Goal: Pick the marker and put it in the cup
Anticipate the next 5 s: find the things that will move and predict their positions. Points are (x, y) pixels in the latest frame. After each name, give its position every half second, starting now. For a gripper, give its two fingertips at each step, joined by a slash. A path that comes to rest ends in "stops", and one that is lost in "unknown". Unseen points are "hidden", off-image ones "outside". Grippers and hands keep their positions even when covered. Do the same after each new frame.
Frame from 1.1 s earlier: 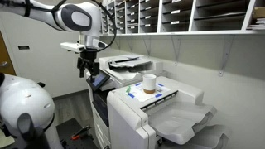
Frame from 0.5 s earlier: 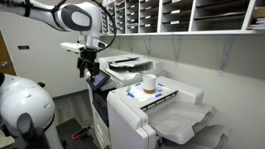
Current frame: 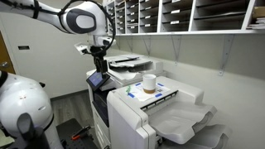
gripper: (105, 78)/(99, 72) (115, 79)/(114, 73) (118, 81)/(122, 75) (115, 84)/(124, 78) (116, 84)/(128, 80) (120, 88)/(132, 86) (121, 89)/(132, 88) (125, 91)/(130, 91) (126, 89)/(126, 89) (124, 88)/(127, 87) (122, 89)/(130, 88)

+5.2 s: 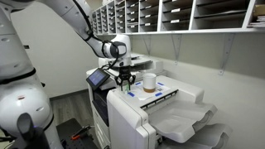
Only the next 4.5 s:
green and white marker: (127, 89) (126, 88) (126, 86) (127, 80) (135, 73) (145, 64) (151, 60) (151, 72) (150, 81) (150, 81)
gripper: (123, 90)/(130, 89) (126, 91)/(128, 90) (125, 87)/(127, 87) (126, 81)/(129, 81) (135, 71)/(138, 70) (146, 60)/(148, 60) (152, 55)/(154, 55) (152, 61)/(154, 61) (150, 68)/(152, 67) (143, 68)/(149, 64)

